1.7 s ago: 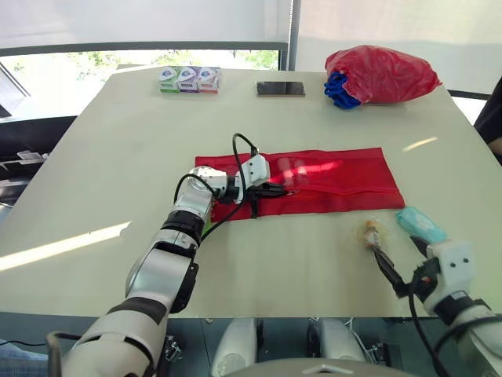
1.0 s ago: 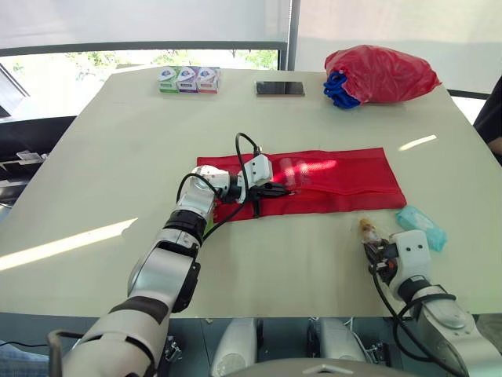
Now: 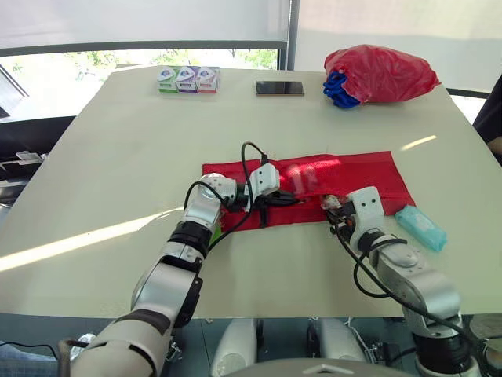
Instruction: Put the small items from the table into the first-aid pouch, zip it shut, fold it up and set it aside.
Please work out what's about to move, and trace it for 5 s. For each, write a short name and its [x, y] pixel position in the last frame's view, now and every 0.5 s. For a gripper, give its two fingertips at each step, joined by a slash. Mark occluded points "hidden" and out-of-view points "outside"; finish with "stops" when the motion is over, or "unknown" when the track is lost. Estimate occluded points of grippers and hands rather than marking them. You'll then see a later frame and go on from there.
red first-aid pouch: [307, 189] [307, 191] [307, 192] [307, 192] [303, 190] [298, 188] [293, 186] [271, 182] [267, 186] stops
small clear-wrapped packet: [333, 204] [327, 195] [322, 186] [320, 184] [316, 182] [309, 178] [303, 175] [281, 173] stops
green ring zipper pull: [208, 233] [210, 238] [211, 242] [211, 243] [206, 239] [198, 232] [191, 225] hidden hidden [155, 204] [155, 205]
left gripper: [299, 200]/[299, 202] [301, 201]/[301, 203] [302, 202]/[302, 205] [302, 203]/[302, 206] [296, 201]/[296, 204] [289, 198]/[289, 200] [281, 195]/[281, 197] [252, 186]/[252, 189] [248, 192]/[248, 196] [244, 175]/[248, 206] [235, 170]/[241, 199]
right gripper: [327, 211]/[338, 206] [325, 204]/[334, 199] [324, 197]/[331, 192] [330, 204]/[337, 201] [344, 211]/[350, 209] [361, 217]/[366, 214] [378, 222]/[383, 219] [414, 257]/[448, 233] [408, 250]/[441, 224] [404, 250]/[438, 222] [400, 247]/[432, 219]

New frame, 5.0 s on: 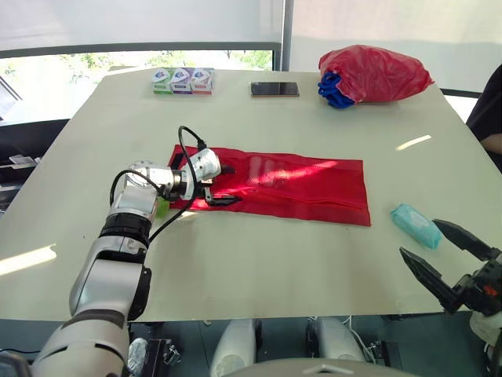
teal tissue packet: [417, 225] [416, 225] [416, 226] [418, 227] [420, 228] [421, 228] [420, 228] [420, 228] [419, 227] [399, 224] [362, 215]
green ring zipper pull: [155, 205] [152, 217] [152, 222] [153, 221] stops
left gripper: [235, 170]/[241, 199] [235, 191]/[237, 200] [244, 196]/[244, 203] [287, 180]/[290, 206] [319, 177]/[327, 209] [323, 182]/[332, 211] [326, 187]/[332, 205] [328, 192]/[328, 196] [331, 194]/[331, 197] [332, 193]/[332, 196] [337, 197]/[337, 199]
right gripper: [400, 247]/[432, 219] [398, 244]/[431, 216] [395, 247]/[427, 216] [395, 248]/[426, 214] [397, 245]/[429, 211] [397, 243]/[432, 211] [404, 241]/[440, 213] [413, 236]/[452, 215] [414, 235]/[440, 221] [397, 234]/[414, 226] [366, 227]/[379, 218]

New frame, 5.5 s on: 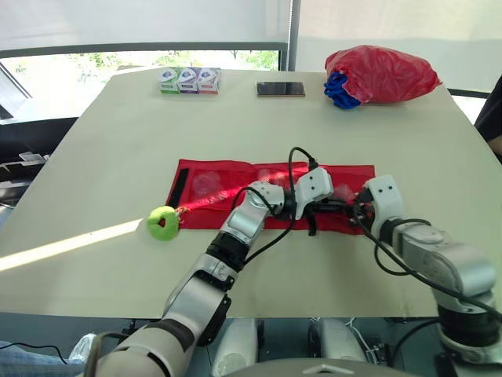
red first-aid pouch: [275, 197] [280, 200] [278, 200] [276, 200] [280, 201] [308, 208] [358, 220] [373, 222] [381, 224] [383, 225] [385, 227]
small clear-wrapped packet: hidden hidden hidden hidden [292, 191] [320, 197] [368, 210] [383, 211] [391, 213] [392, 213] [396, 215]
teal tissue packet: [345, 197] [348, 191] [347, 190] [345, 189] [348, 191] [377, 198] [429, 211] [444, 213] [452, 215] [453, 216] [457, 217]
green ring zipper pull: [163, 223] [169, 228] [166, 231] [164, 233] hidden [194, 240] [246, 251] [262, 255] [270, 256] [271, 256] [278, 262]
left gripper: [348, 205]/[348, 208] [352, 203]/[352, 207] [348, 199]/[349, 218] [343, 195]/[345, 229] [292, 184]/[289, 222] [266, 185]/[262, 226] [260, 192]/[258, 233] [249, 198]/[252, 231] [249, 203]/[260, 217] [265, 207]/[276, 215] [284, 210]/[288, 213]
right gripper: [350, 207]/[358, 198] [351, 201]/[357, 193] [367, 215]/[385, 207] [384, 230]/[413, 222] [377, 227]/[397, 220] [410, 234]/[416, 231] [461, 246]/[466, 243] [464, 242]/[469, 240] [406, 237]/[436, 210] [373, 249]/[396, 206] [365, 246]/[389, 204]

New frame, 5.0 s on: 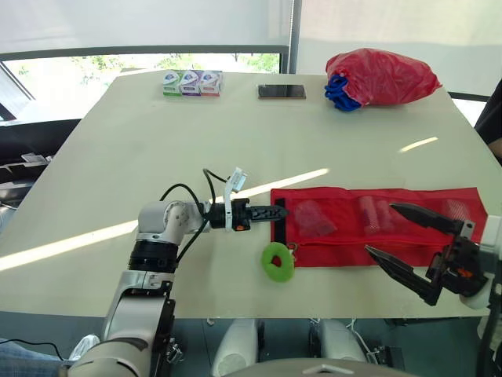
red first-aid pouch: [385, 227] [384, 227] [384, 227] [384, 227] [385, 226] [386, 227] [383, 226] [379, 220] stops
small clear-wrapped packet: [396, 215] [396, 215] [396, 214] [396, 214] [396, 214] [397, 214] [394, 213] [387, 209] stops
teal tissue packet: [457, 217] [456, 215] [456, 214] [456, 214] [457, 215] [458, 216] [456, 215] [450, 215] [449, 214] stops
green ring zipper pull: [278, 262] [279, 264] [280, 265] [279, 263] [279, 261] [281, 261] [278, 257] [267, 245] [267, 244] [269, 241] [278, 235]
left gripper: [284, 210]/[288, 213] [275, 209]/[278, 212] [271, 211]/[282, 219] [272, 206]/[292, 222] [273, 202]/[291, 219] [276, 203]/[286, 217] [279, 205]/[282, 211] [272, 193]/[274, 197] stops
right gripper: [365, 246]/[389, 204] [361, 244]/[386, 202] [358, 243]/[384, 202] [357, 243]/[382, 202] [355, 242]/[381, 202] [354, 240]/[381, 200] [350, 240]/[376, 199] [321, 242]/[344, 203] [274, 246]/[290, 215] [265, 239]/[277, 227] [279, 231]/[282, 225]

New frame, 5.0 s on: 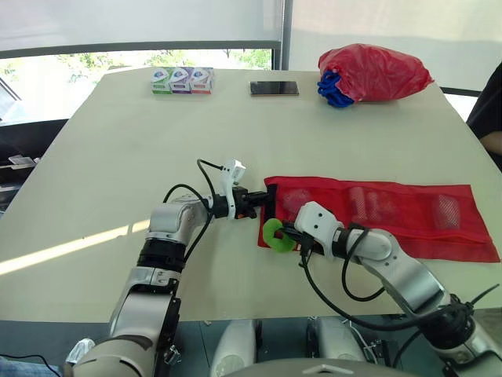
red first-aid pouch: [376, 219] [376, 218] [367, 216] [367, 216] [367, 217] [366, 216] [367, 217] [367, 216] [361, 216] [349, 215] [338, 214]
small clear-wrapped packet: [385, 207] [382, 206] [376, 204] [376, 204] [376, 204] [375, 204] [377, 204] [377, 204] [371, 204] [360, 204] [349, 203]
teal tissue packet: [446, 213] [445, 212] [438, 210] [437, 211] [436, 211] [436, 211] [437, 211] [437, 211] [432, 210] [422, 209] [411, 208]
green ring zipper pull: [278, 235] [323, 236] [291, 238] [289, 247] [288, 242] [286, 235] [321, 228] [374, 233] [426, 235] [456, 237] [487, 238]
left gripper: [268, 194]/[271, 197] [267, 194]/[270, 198] [262, 191]/[263, 195] [262, 190]/[264, 194] [262, 190]/[263, 194] [261, 190]/[263, 194] [262, 191]/[264, 195] [262, 191]/[263, 195] [257, 191]/[259, 195] [248, 190]/[250, 195] [239, 190]/[240, 195]
right gripper: [279, 231]/[282, 225] [325, 233]/[328, 227] [321, 247]/[329, 229] [291, 270]/[300, 236] [284, 267]/[291, 237] [290, 247]/[294, 235] [324, 235]/[330, 228] [375, 238]/[382, 232] [428, 241]/[436, 236] [460, 244]/[465, 238] [492, 248]/[495, 240]

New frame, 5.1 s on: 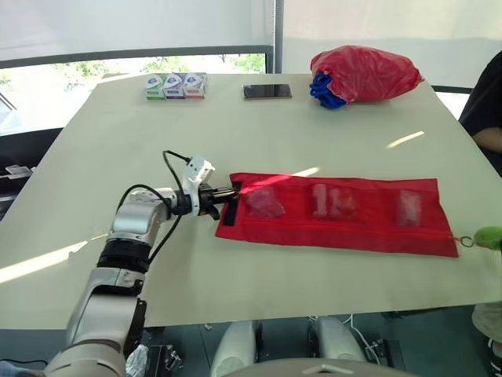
red first-aid pouch: [336, 214] [322, 211] [308, 209] [313, 209] [315, 210] [314, 210] [311, 209] [317, 210] [340, 214] [312, 209] [292, 210]
small clear-wrapped packet: [347, 203] [334, 201] [321, 198] [327, 199] [329, 200] [328, 200] [325, 199] [329, 201] [344, 207] [343, 206] hidden
teal tissue packet: [409, 208] [395, 205] [380, 202] [386, 204] [388, 205] [387, 205] [384, 204] [389, 204] [407, 207] [384, 196] hidden
green ring zipper pull: [493, 239] [470, 248] [447, 258] [452, 265] [455, 263] [456, 253] [452, 242] [450, 240] [457, 242] [384, 202] [331, 210]
left gripper: [237, 190]/[238, 195] [222, 189]/[223, 194] [207, 189]/[209, 193] [202, 163]/[215, 185] [251, 167]/[251, 206] [287, 179]/[277, 228] [291, 179]/[282, 229] [293, 179]/[285, 229] [291, 177]/[284, 225] [289, 170]/[282, 218] [284, 166]/[278, 212]
right gripper: [498, 248]/[500, 240] [471, 247]/[487, 237] [443, 245]/[473, 233] [414, 255]/[445, 242] [405, 256]/[437, 251] [401, 249]/[433, 252] [408, 242]/[429, 245] [427, 245]/[432, 243] [459, 242]/[463, 240] [374, 217]/[377, 214] [315, 235]/[318, 232]

